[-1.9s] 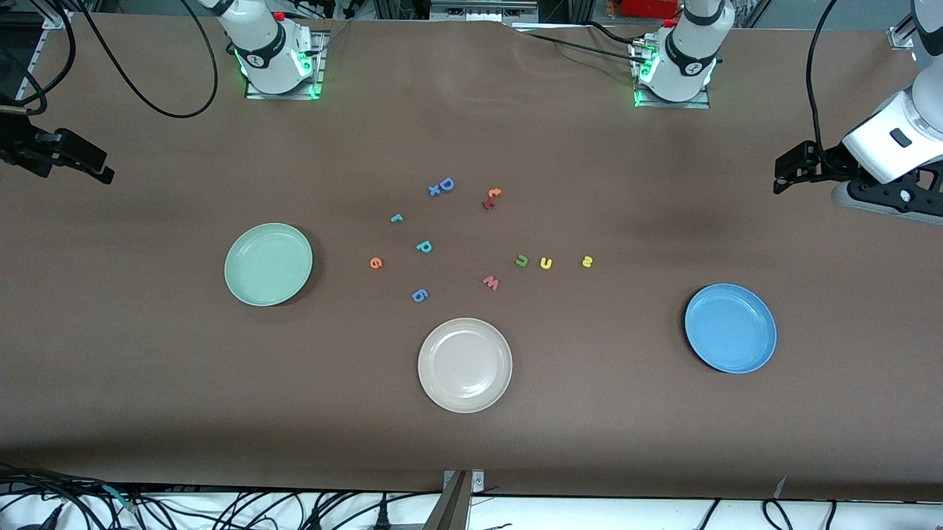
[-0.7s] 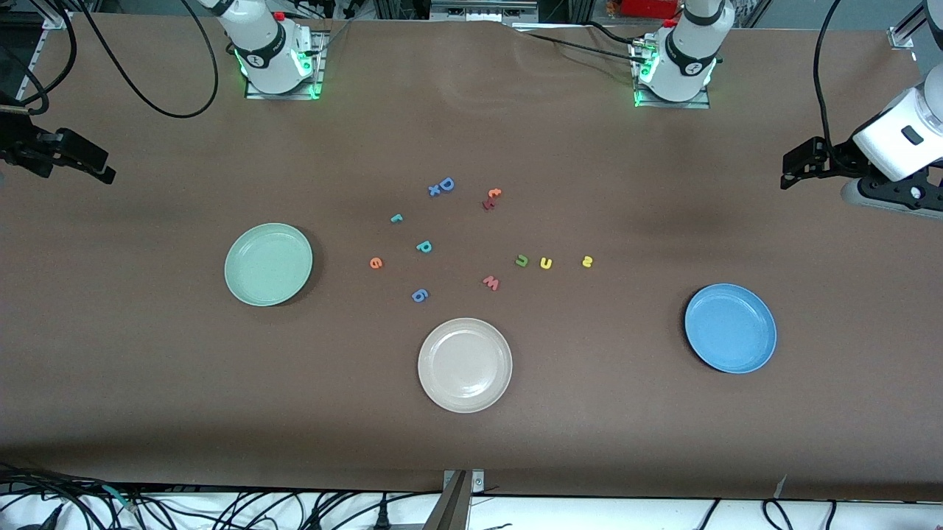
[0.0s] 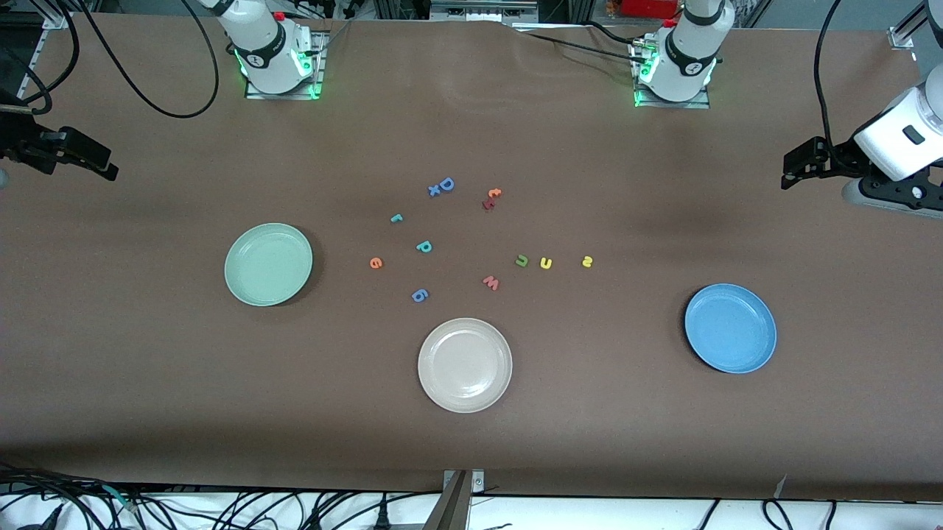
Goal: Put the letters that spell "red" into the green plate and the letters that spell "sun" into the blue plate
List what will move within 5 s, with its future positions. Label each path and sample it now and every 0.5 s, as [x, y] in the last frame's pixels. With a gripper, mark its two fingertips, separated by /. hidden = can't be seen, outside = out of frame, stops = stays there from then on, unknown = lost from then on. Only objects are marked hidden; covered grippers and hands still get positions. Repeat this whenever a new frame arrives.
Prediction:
robot's right gripper: [57, 170]/[114, 175] [56, 170]/[113, 175] [56, 170]/[113, 175] [56, 170]/[113, 175] [56, 169]/[113, 175] [58, 167]/[115, 173] [59, 166]/[116, 172] [118, 168]/[172, 177] [246, 184]/[292, 205] [345, 215]/[378, 245] [393, 224]/[417, 255]

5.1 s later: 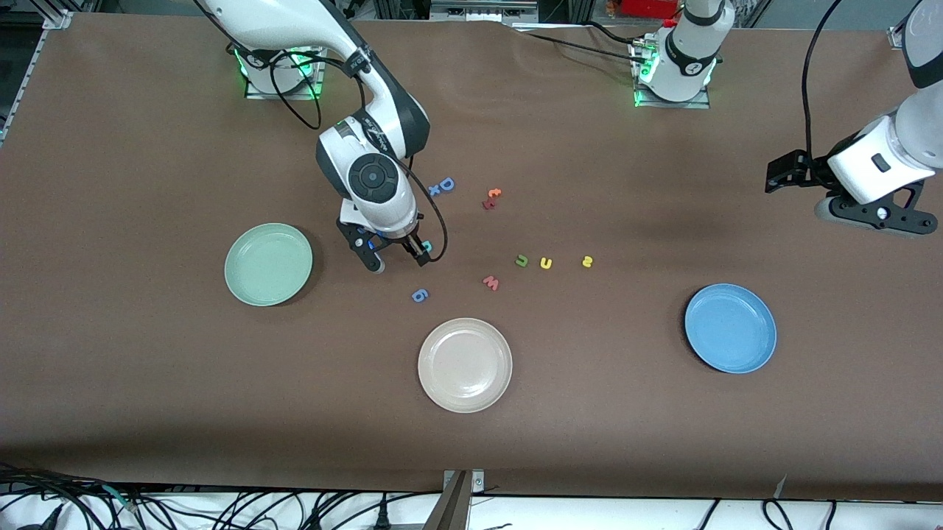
robot's left gripper: [770, 185]/[826, 196] [732, 183]/[786, 196] [676, 207]/[726, 218] [618, 231]/[662, 246] [588, 243]/[626, 262] [576, 241]/[611, 261] [573, 238]/[606, 258] [573, 236]/[605, 255] [579, 241]/[612, 259] [576, 242]/[609, 260] [575, 251]/[599, 264]
robot's right gripper: [396, 225]/[419, 256] [402, 232]/[422, 261] [416, 231]/[433, 258] [418, 235]/[432, 258] [418, 236]/[432, 260] [419, 238]/[431, 259] [423, 246]/[428, 255] [387, 251]/[393, 260] [296, 233]/[305, 241] [233, 251]/[244, 256] [234, 260]/[244, 265]

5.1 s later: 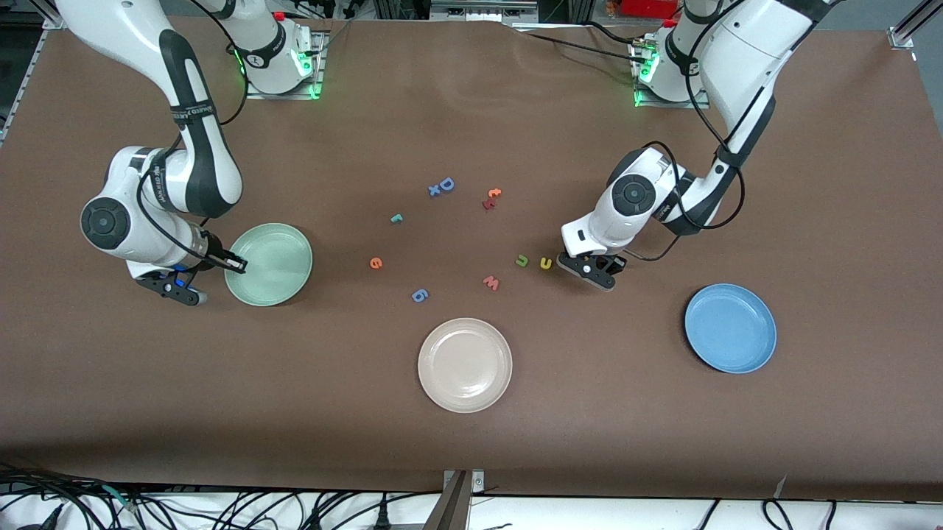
orange letter e: [376, 264] [376, 264] [376, 264] [376, 264] [376, 264] hidden hidden hidden [376, 264] [375, 263] [329, 256]
robot's left gripper: [577, 253]/[598, 264] [580, 256]/[596, 264] [582, 257]/[596, 264] [586, 259]/[596, 264] [587, 259]/[596, 264] [587, 259]/[596, 264] [599, 260]/[608, 264] [634, 278]/[643, 283] [695, 288]/[704, 295] [731, 293]/[738, 300] [743, 312]/[751, 319]
robot's right gripper: [232, 260]/[243, 265] [228, 258]/[246, 266] [257, 249]/[289, 268] [333, 238]/[362, 262] [352, 253]/[377, 277] [363, 251]/[385, 276] [371, 256]/[385, 273] [369, 257]/[384, 274] [369, 262]/[379, 273] [371, 264]/[378, 272] [344, 261]/[352, 269]

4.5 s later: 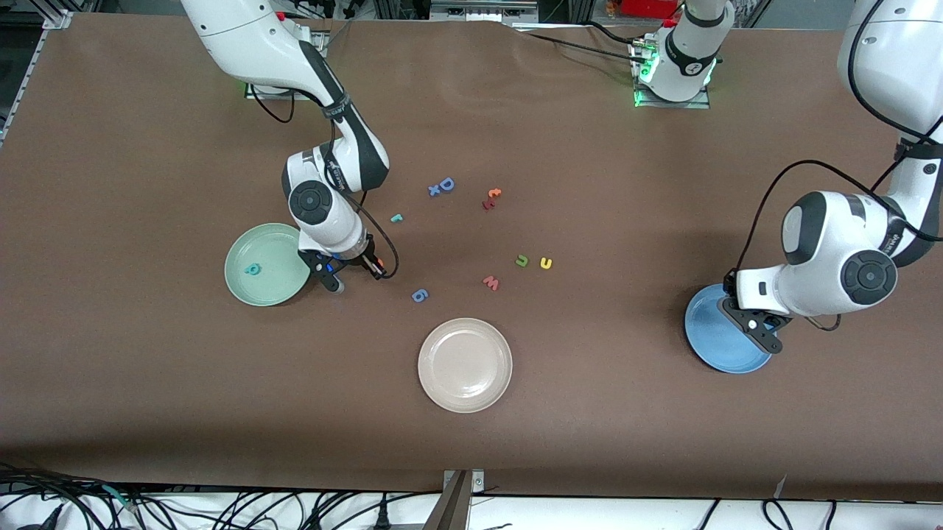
orange letter e: [376, 264] [331, 257] [286, 250] hidden hidden [281, 250] stops
robot's left gripper: [730, 292]/[738, 300] [743, 311]/[751, 319] [732, 307]/[760, 331] [690, 304]/[727, 322] [638, 290]/[676, 303] [604, 275]/[642, 286] [564, 263]/[602, 273] [548, 254]/[584, 266] [533, 249]/[568, 262] [535, 252]/[567, 263] [541, 257]/[557, 262]
robot's right gripper: [371, 263]/[378, 272] [347, 262]/[354, 270] [270, 242]/[280, 249] [263, 256]/[272, 262] [269, 244]/[297, 265] [350, 224]/[374, 251] [384, 214]/[404, 240] [385, 210]/[403, 234] [391, 206]/[408, 228] stops

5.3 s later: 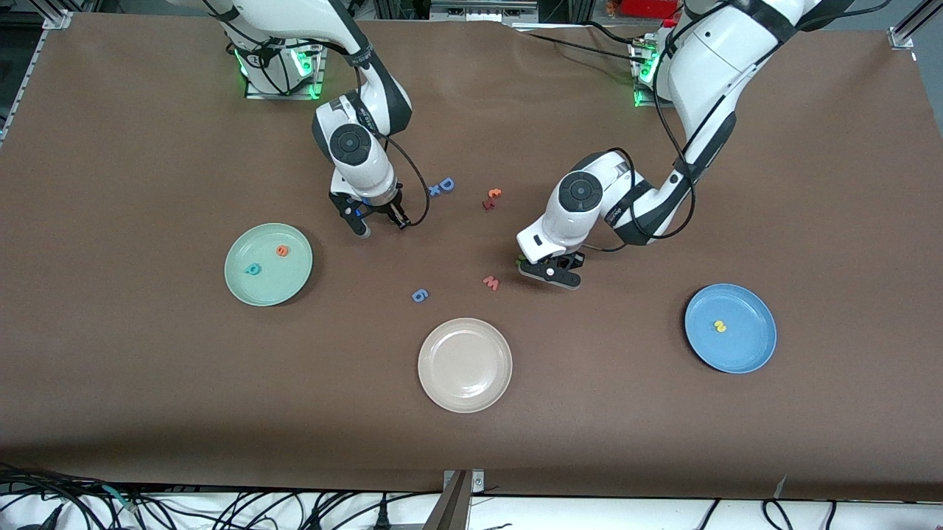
robot's left gripper: [544, 259]/[554, 262] [559, 267]/[570, 270] [617, 273]/[628, 278] [688, 284]/[697, 292] [733, 295]/[741, 304] [730, 301]/[739, 311] [720, 292]/[747, 322] [673, 284]/[709, 305] [604, 268]/[642, 284] [549, 265]/[586, 283] [524, 259]/[558, 278]
robot's right gripper: [393, 212]/[403, 226] [397, 217]/[401, 222] [384, 222]/[388, 227] [311, 226]/[316, 231] [268, 251]/[273, 256] [264, 256]/[281, 272] [220, 224]/[253, 254] [139, 180]/[181, 209] [99, 168]/[144, 192] [75, 178]/[129, 197] [77, 187]/[130, 201]

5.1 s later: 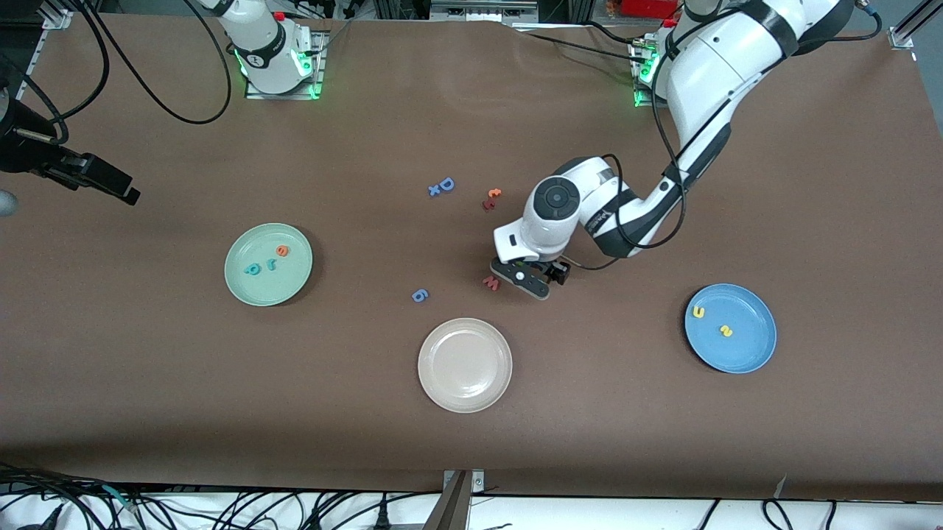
robot's left gripper: [518, 255]/[551, 274] [504, 242]/[535, 262] [509, 242]/[539, 261] [508, 244]/[537, 262] [511, 247]/[533, 260] [516, 252]/[525, 257] [521, 258]/[530, 263] [544, 267]/[554, 272] [594, 276]/[605, 282] [661, 285]/[671, 293] [718, 298]/[727, 307]
robot's right gripper: [81, 186]/[134, 199] [72, 186]/[124, 201] [50, 185]/[100, 203] [44, 184]/[94, 202] [44, 184]/[94, 202] [44, 183]/[94, 201] [43, 183]/[93, 201] [38, 180]/[88, 198] stops

